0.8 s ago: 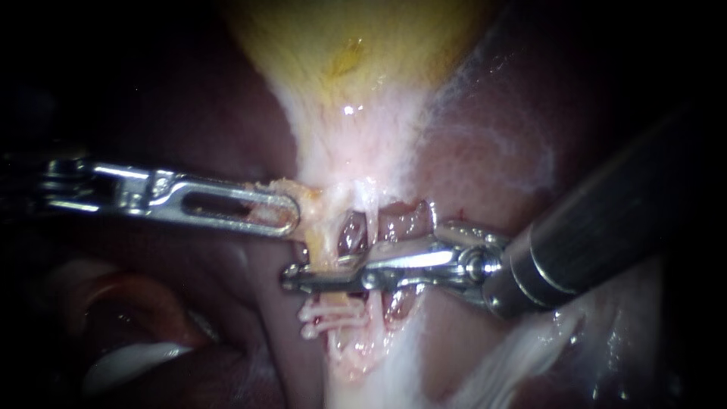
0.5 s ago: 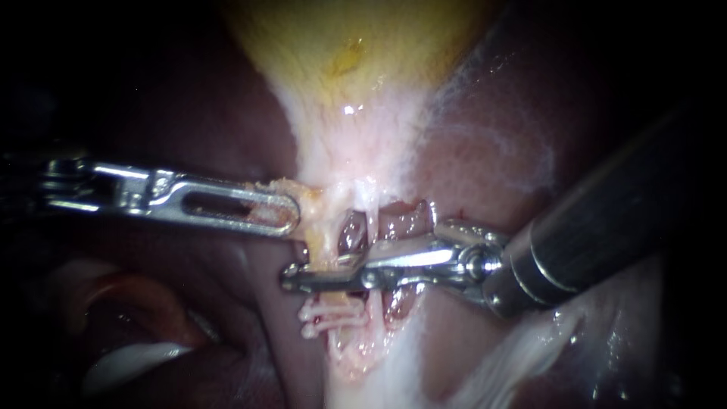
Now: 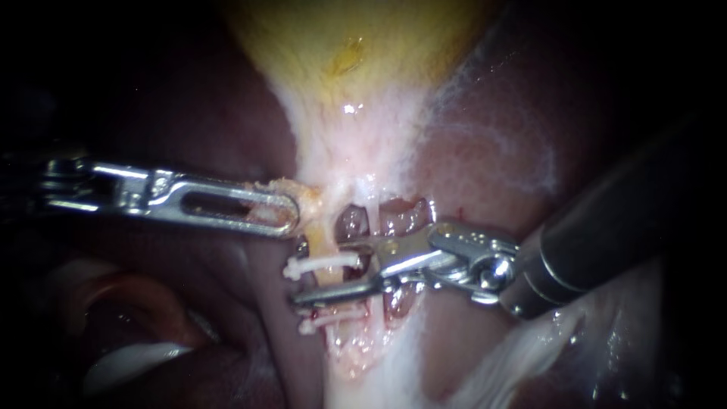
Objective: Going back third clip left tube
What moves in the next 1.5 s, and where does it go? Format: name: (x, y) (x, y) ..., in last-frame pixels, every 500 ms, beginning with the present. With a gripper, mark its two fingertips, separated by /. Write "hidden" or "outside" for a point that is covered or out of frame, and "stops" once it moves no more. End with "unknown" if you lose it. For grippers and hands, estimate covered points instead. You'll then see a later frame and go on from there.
white surgical clip: (323, 265) (320, 264) (329, 261) (338, 259)
yellowish duct tube: (327, 270) (326, 270) (334, 267) (342, 264)
left gripper: (300, 218)/(294, 204) (299, 217)/(293, 203) (312, 210)/(306, 197) (326, 204)/(319, 191)
right gripper: (293, 300)/(299, 248) (376, 278)/(377, 211) (413, 273)/(413, 204) (450, 267)/(448, 196)

